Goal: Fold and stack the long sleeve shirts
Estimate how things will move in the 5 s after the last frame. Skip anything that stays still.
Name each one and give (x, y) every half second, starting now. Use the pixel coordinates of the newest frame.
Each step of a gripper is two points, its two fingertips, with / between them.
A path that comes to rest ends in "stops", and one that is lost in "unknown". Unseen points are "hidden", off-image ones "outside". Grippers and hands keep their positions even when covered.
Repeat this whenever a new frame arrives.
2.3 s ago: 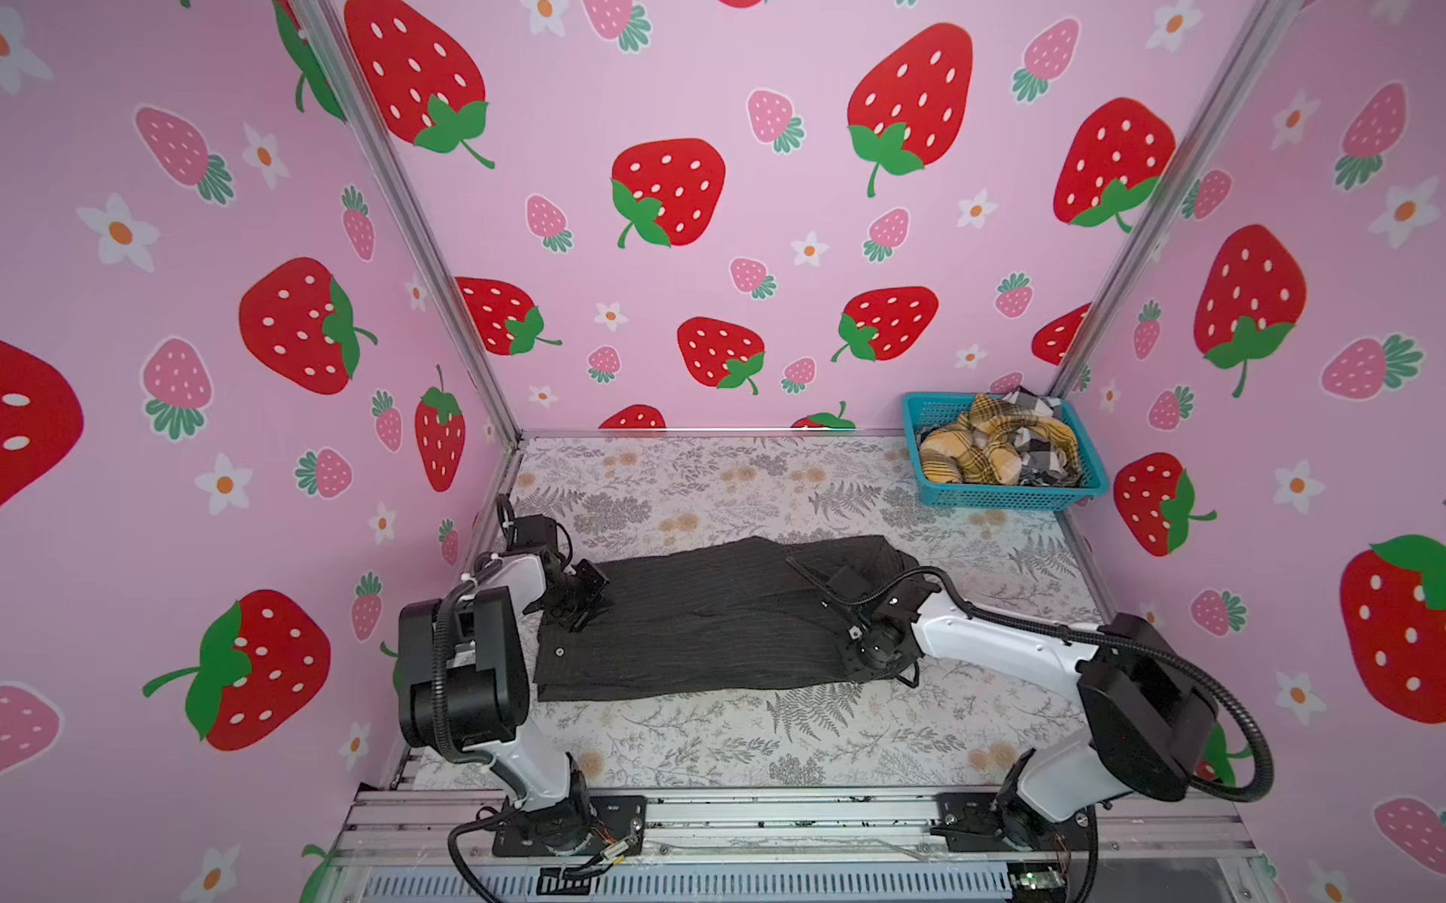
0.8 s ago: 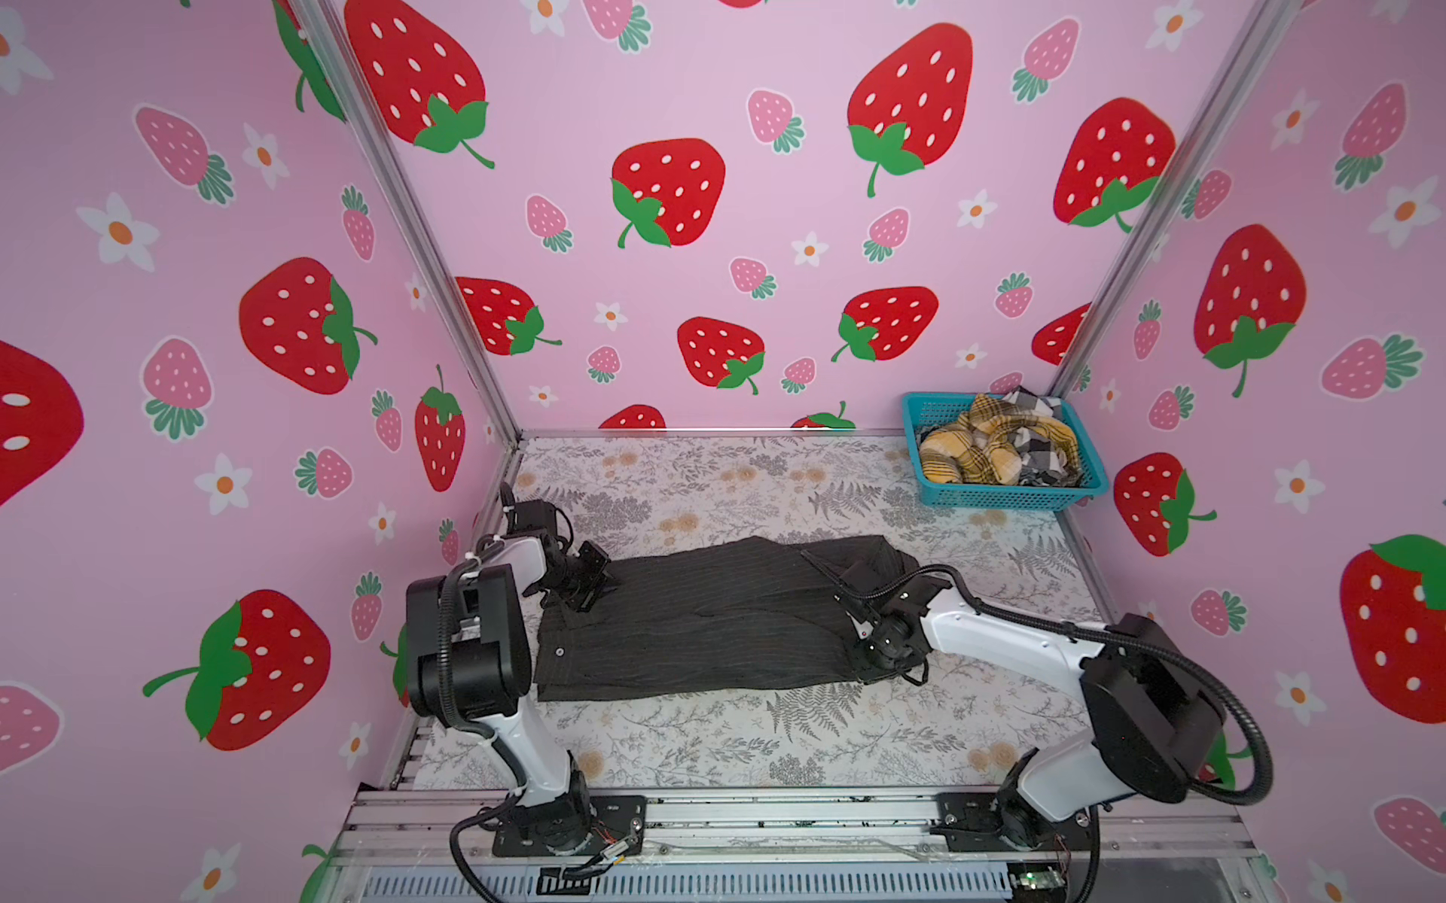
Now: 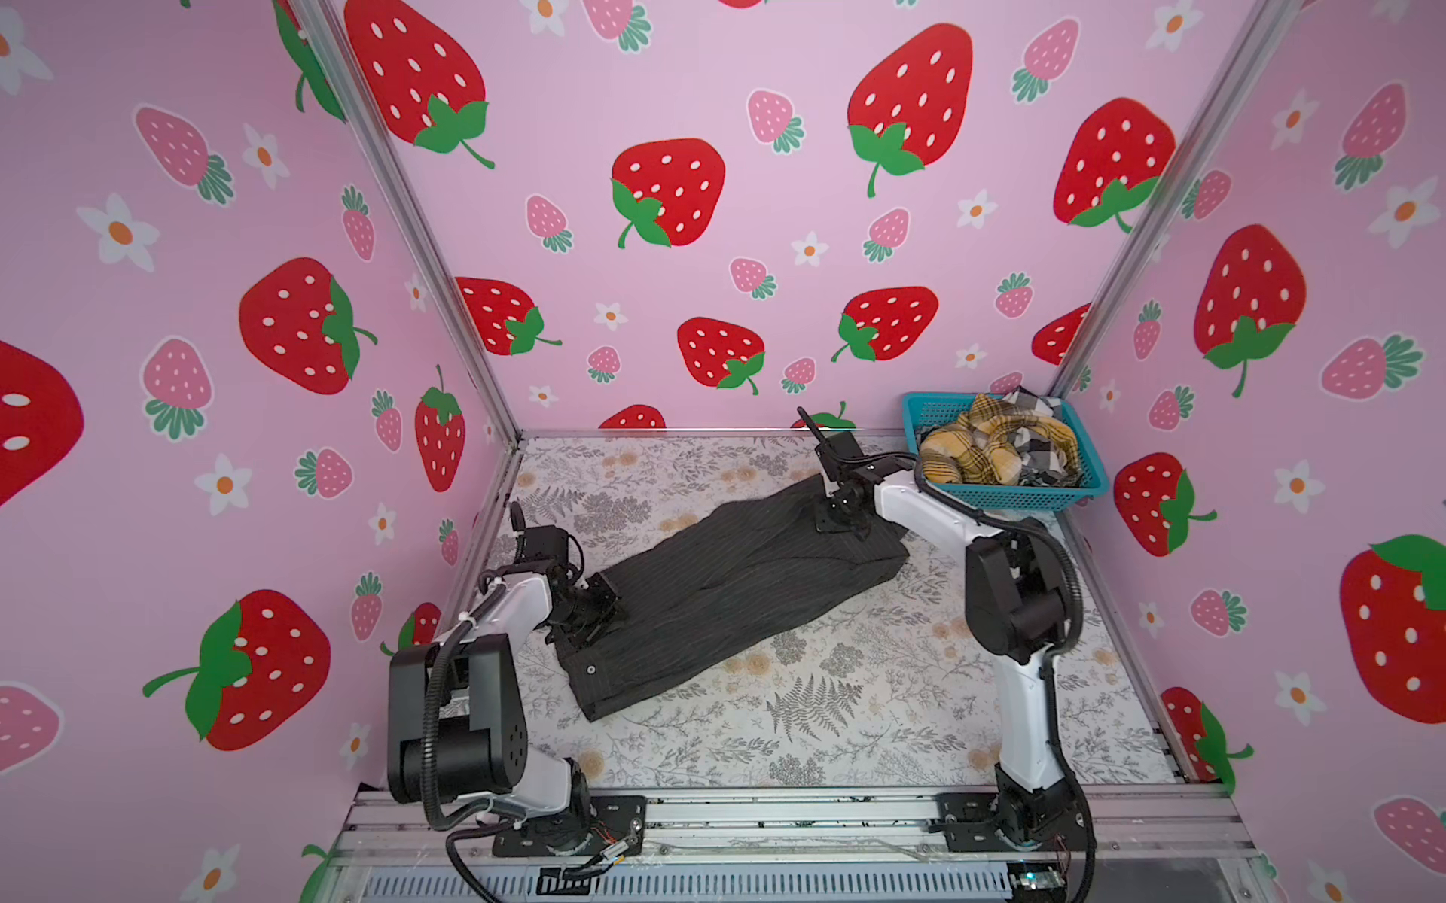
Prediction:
dark gray long sleeve shirt: (723, 589) (723, 589) (729, 593) (732, 590) (741, 573) (748, 568) (755, 567) (757, 567) (757, 567) (758, 570) (770, 582)
robot's left gripper: (623, 621)/(628, 615) (620, 558)/(621, 558) (666, 646)/(666, 646) (671, 555)/(678, 549) (680, 639)/(680, 639) (770, 660)/(770, 660) (654, 612)/(670, 595) (655, 659)/(670, 643) (660, 671)/(676, 657) (679, 672)/(679, 672) (689, 715)/(725, 698)
robot's right gripper: (817, 521)/(839, 520) (839, 580)/(863, 581) (821, 508)/(840, 509) (782, 554)/(806, 551) (785, 546)/(807, 546) (802, 529)/(829, 527) (817, 625)/(856, 627) (806, 683)/(835, 696) (799, 678)/(825, 693) (806, 684)/(817, 690) (845, 706)/(863, 715)

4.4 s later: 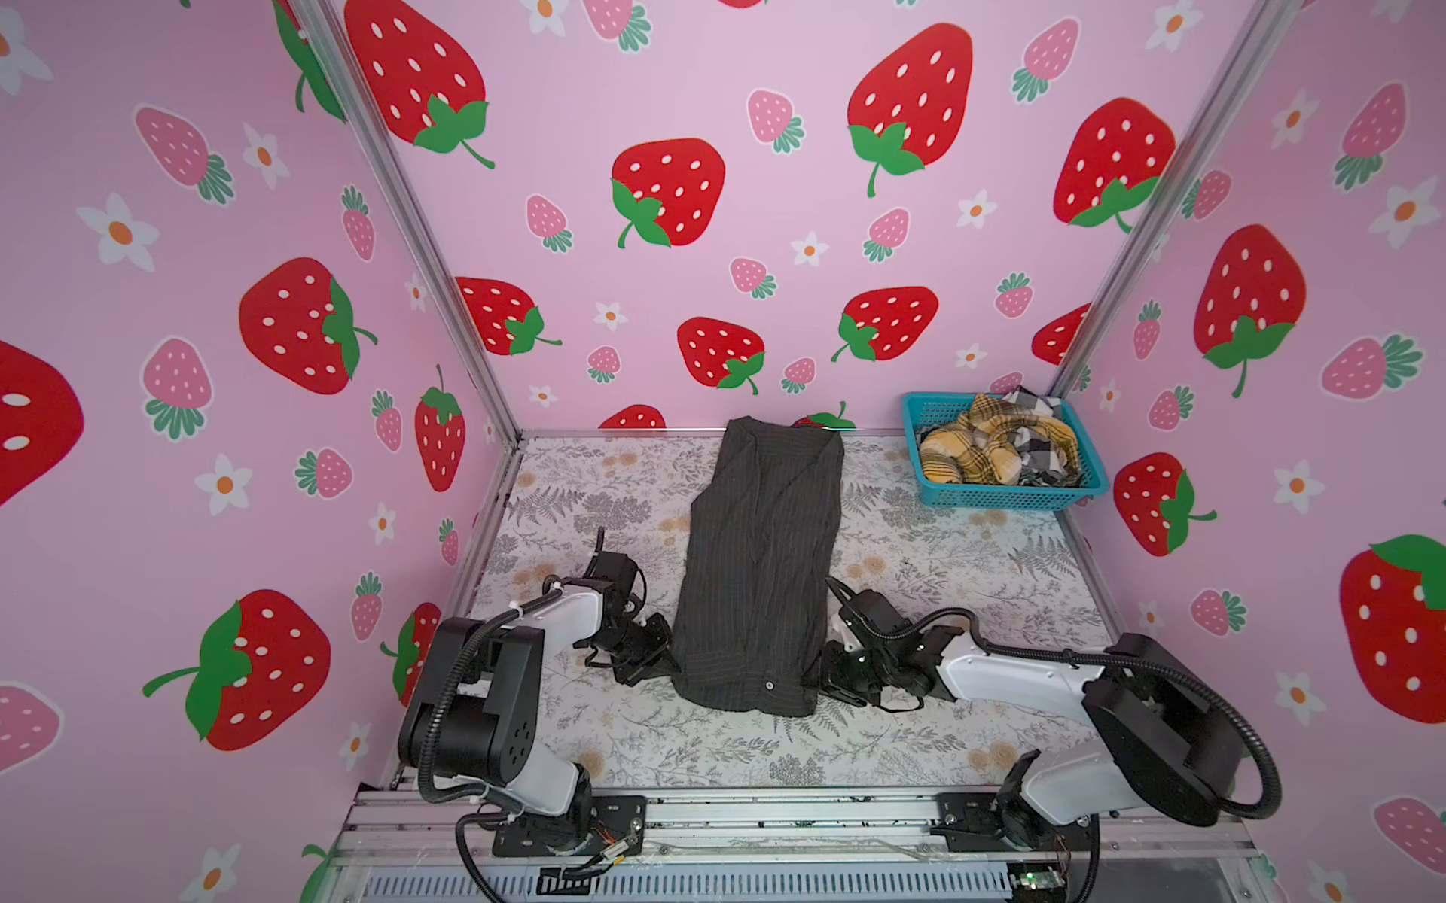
dark gray long sleeve shirt: (757, 569) (768, 580) (773, 585) (773, 585) (773, 585) (773, 585) (771, 596) (768, 588) (766, 526) stops
robot's left gripper: (677, 671)/(678, 669) (693, 715)/(727, 699) (678, 698)/(702, 685) (694, 694)/(704, 688) (700, 691)/(714, 682) (711, 692)/(712, 692) (714, 711)/(714, 711) (724, 682)/(724, 682) (724, 545)/(725, 544) (681, 499)/(691, 481) (679, 542)/(689, 528)
robot's right gripper: (803, 682)/(819, 691) (842, 703)/(851, 708) (842, 710)/(868, 722) (833, 705)/(853, 715) (835, 708)/(842, 712) (839, 710)/(840, 710) (847, 710)/(848, 711) (838, 674)/(840, 675) (816, 529)/(818, 531) (814, 486)/(841, 500) (718, 542)/(758, 521)

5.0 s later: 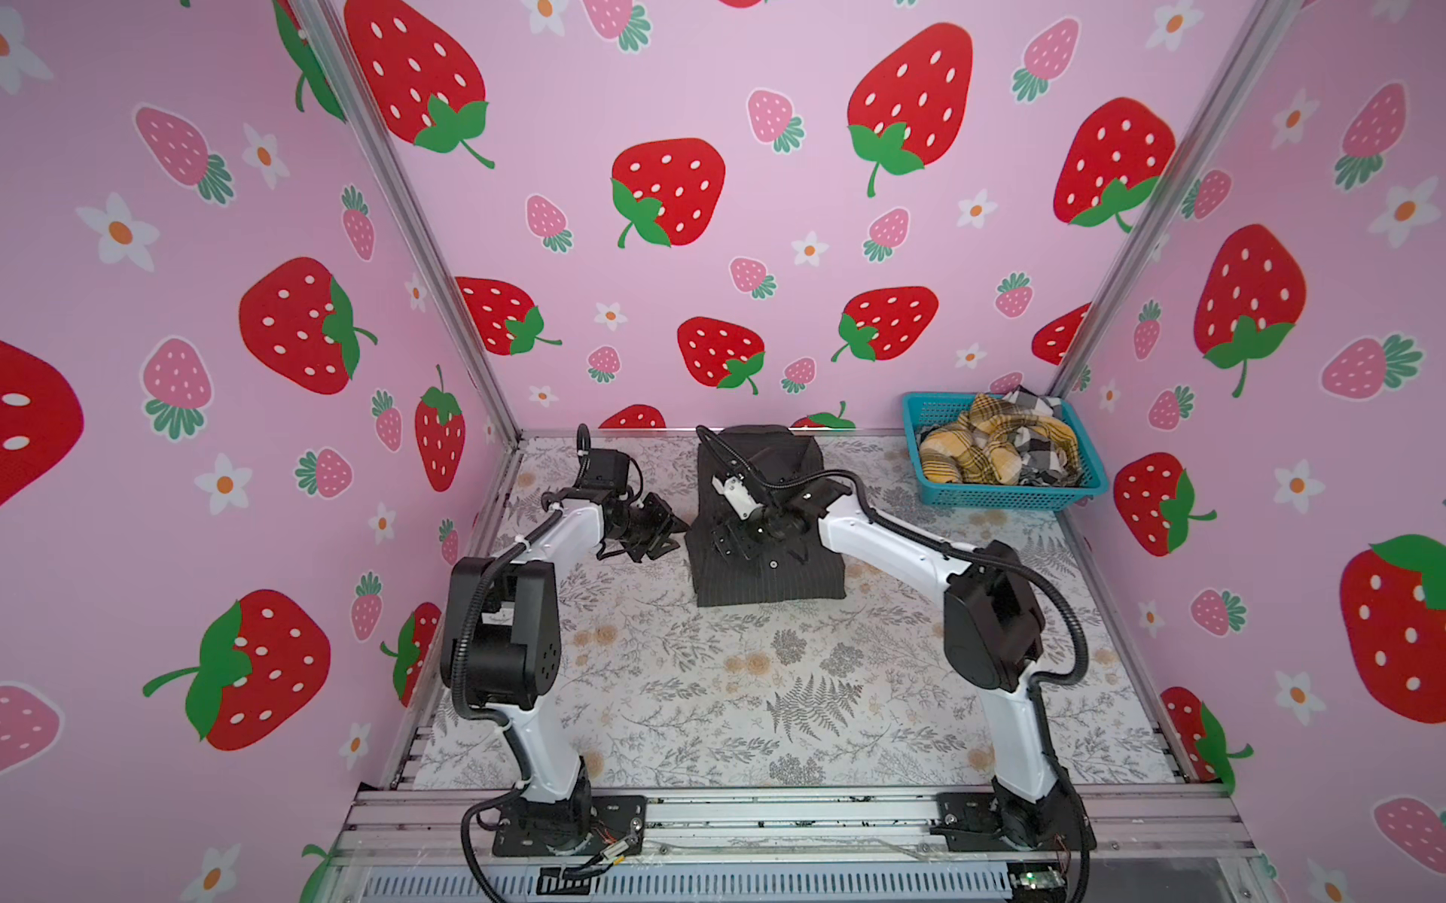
dark gray long sleeve shirt: (764, 519) (765, 514) (765, 509) (766, 505) (764, 502) (759, 499) (759, 501) (758, 505) (759, 533) (767, 592) (768, 598)
robot's left gripper: (679, 542)/(689, 528) (687, 552)/(695, 541) (703, 523)/(714, 509) (712, 520)/(724, 507) (731, 502)/(731, 502) (709, 489)/(709, 489) (693, 495)/(708, 481) (770, 541)/(770, 541) (760, 588)/(760, 588) (758, 588)/(773, 580) (681, 700)/(699, 683)
robot's right gripper: (718, 542)/(758, 521) (755, 505)/(757, 504) (780, 499)/(811, 493) (799, 530)/(823, 529) (813, 532)/(830, 533) (807, 520)/(822, 521) (797, 535)/(813, 536) (786, 533)/(807, 535) (788, 594)/(808, 593) (825, 613)/(859, 612) (846, 641)/(885, 641)

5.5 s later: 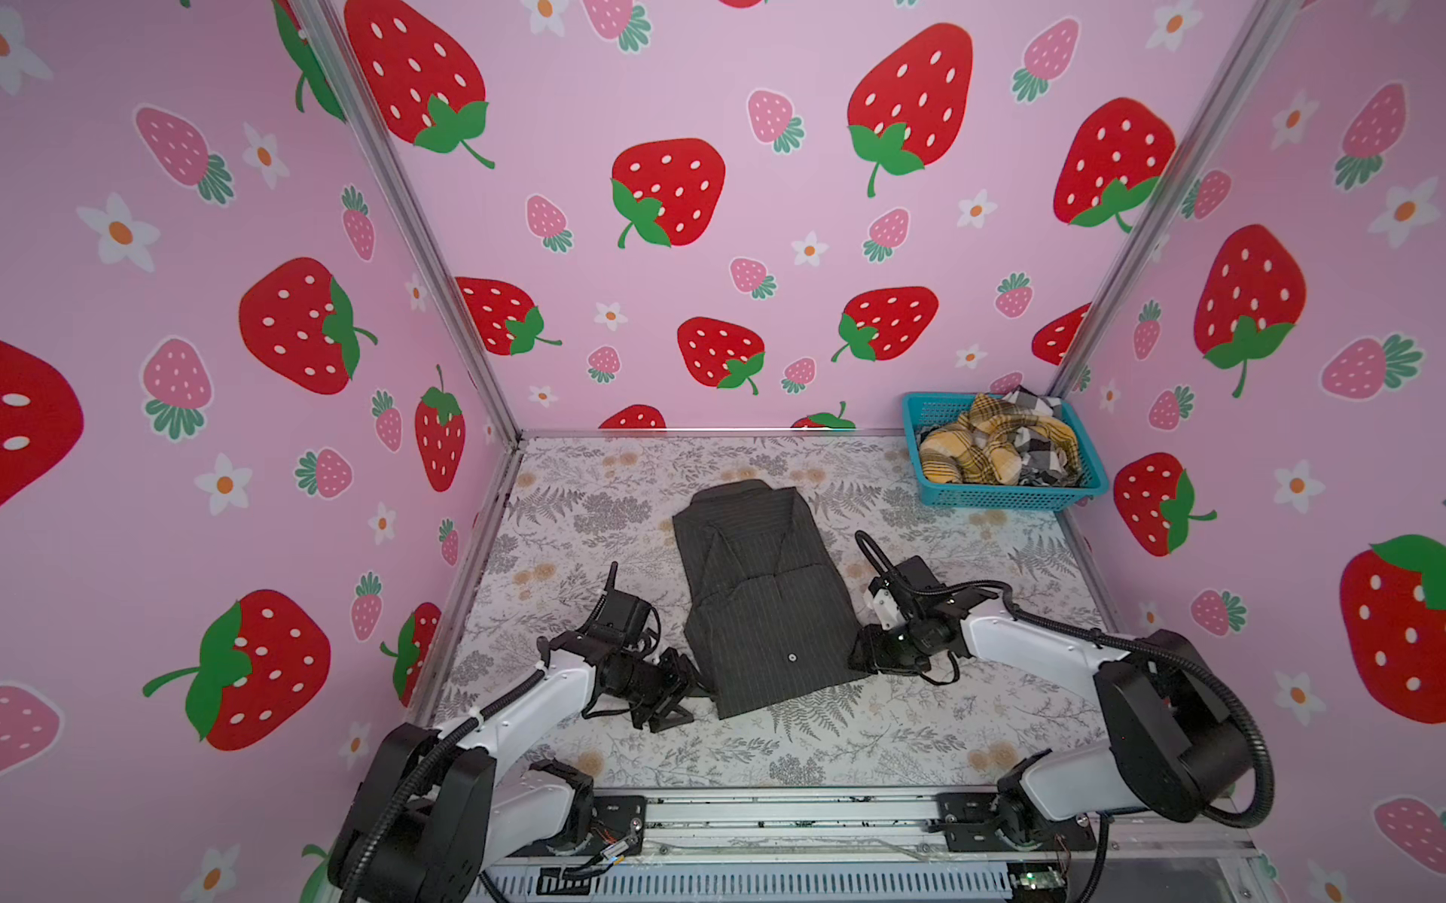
dark gray long sleeve shirt: (768, 598) (755, 605) (755, 605) (756, 605) (757, 607) (761, 616) (761, 612) (759, 616) (761, 628) (764, 569) (766, 508)
robot's left gripper: (693, 715)/(714, 693) (673, 718)/(698, 692) (677, 713)/(697, 687) (687, 706)/(698, 690) (695, 698)/(697, 697) (698, 711)/(699, 709) (697, 694)/(698, 693) (694, 698)/(695, 696) (691, 707)/(692, 706) (699, 614)/(700, 612) (695, 468)/(707, 450)
robot's right gripper: (850, 665)/(874, 668) (833, 687)/(855, 692) (829, 685)/(851, 693) (824, 689)/(837, 696) (834, 692)/(835, 692) (846, 698)/(847, 698) (848, 672)/(849, 673) (849, 672)/(849, 673) (851, 683)/(852, 683) (843, 577)/(844, 577) (806, 436)/(829, 454)

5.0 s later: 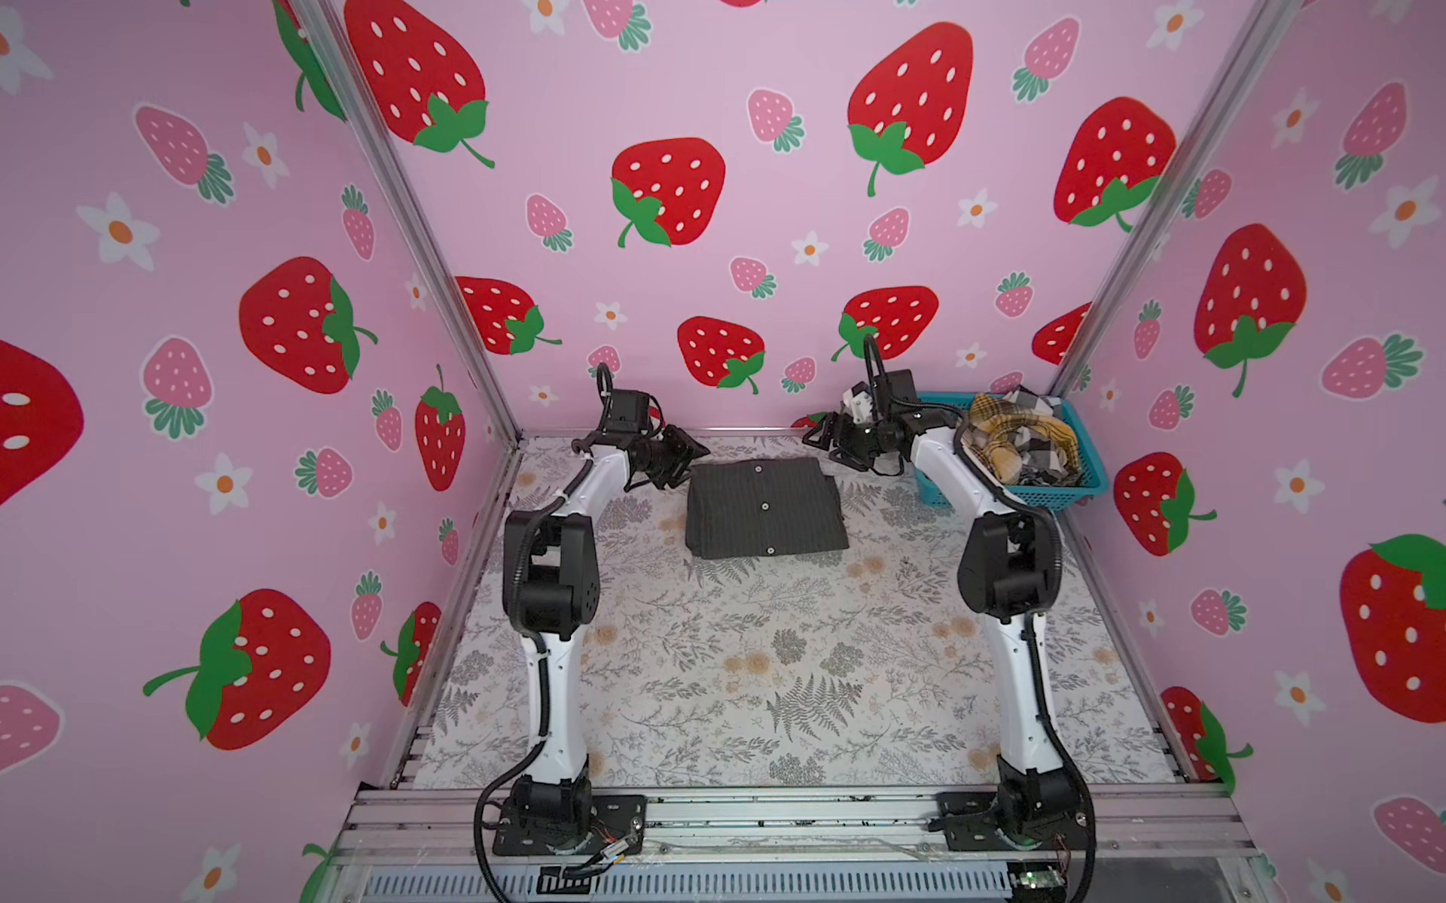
dark gray long sleeve shirt: (766, 508) (761, 503) (757, 520) (746, 603) (743, 621) (743, 621) (743, 620) (754, 620) (781, 622) (803, 623) (815, 633)
robot's left gripper: (695, 469)/(707, 451) (713, 437)/(716, 434) (731, 527)/(731, 527) (702, 621)/(708, 616) (658, 553)/(676, 532) (654, 579)/(672, 557) (672, 580)/(681, 569) (693, 554)/(694, 553) (732, 558)/(732, 557) (763, 540)/(764, 540) (786, 562)/(806, 549)
robot's right gripper: (806, 436)/(829, 454) (805, 462)/(836, 472) (788, 527)/(816, 530) (789, 580)/(827, 581) (781, 570)/(812, 572) (779, 568)/(805, 569) (780, 571)/(788, 571) (795, 550)/(796, 550) (841, 580)/(843, 580) (866, 578)/(867, 578) (875, 613)/(913, 628)

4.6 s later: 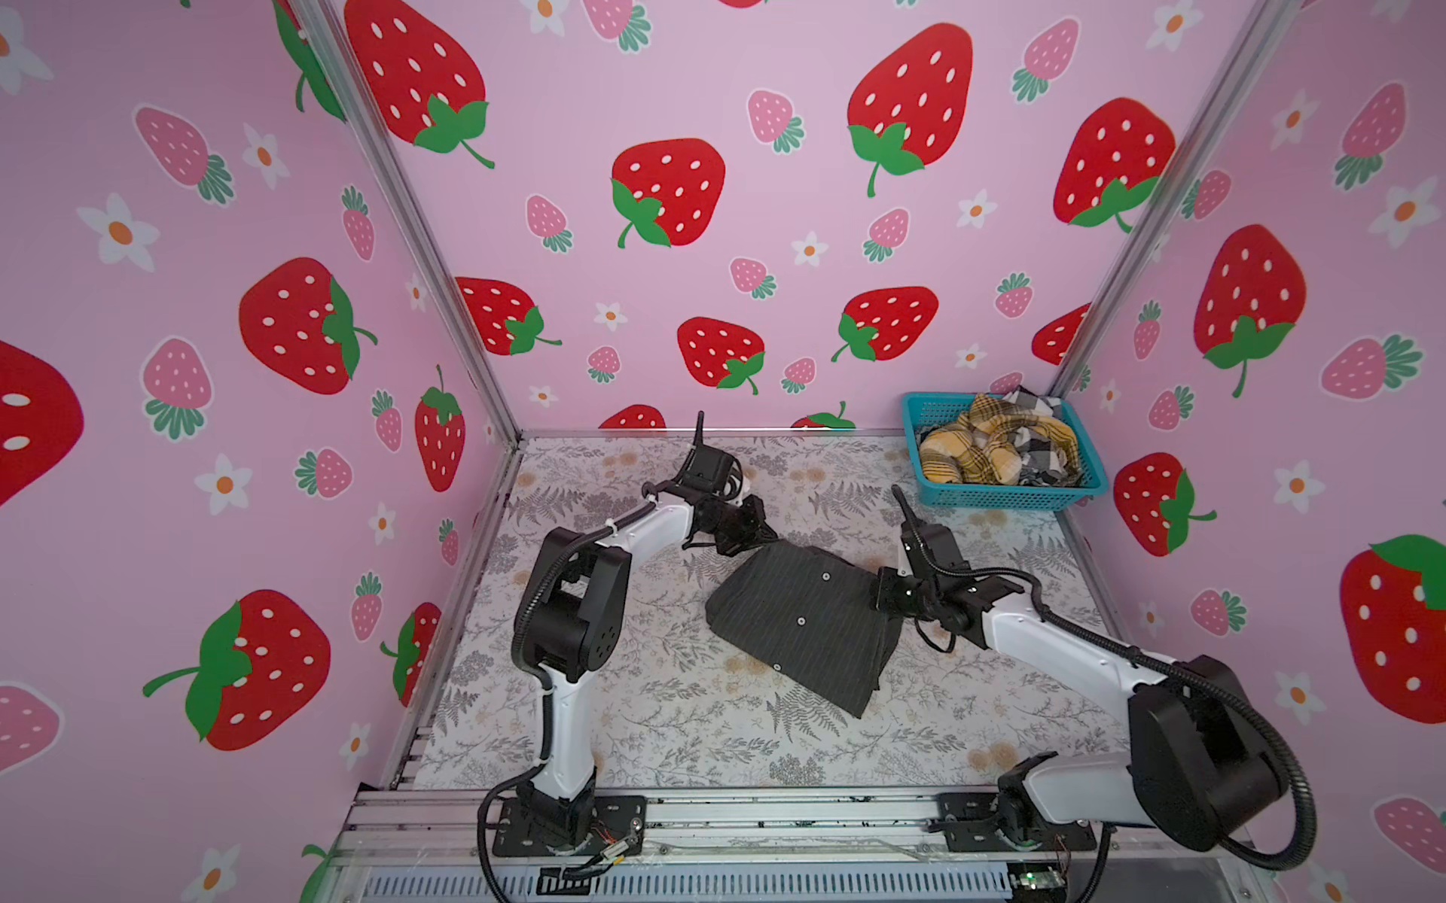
robot's left gripper: (776, 538)/(776, 537) (776, 558)/(799, 542) (799, 563)/(804, 560) (757, 612)/(757, 612) (762, 561)/(767, 558) (757, 591)/(766, 586) (757, 596)/(766, 589) (720, 508)/(735, 503) (669, 605)/(695, 585) (699, 633)/(730, 619) (725, 632)/(741, 625)
robot's right gripper: (875, 588)/(876, 588) (879, 616)/(921, 632) (904, 649)/(920, 655) (853, 590)/(872, 593) (835, 563)/(858, 564) (845, 576)/(847, 576) (851, 587)/(871, 589) (846, 551)/(869, 551) (839, 598)/(854, 597) (844, 612)/(856, 612) (842, 609)/(852, 610)

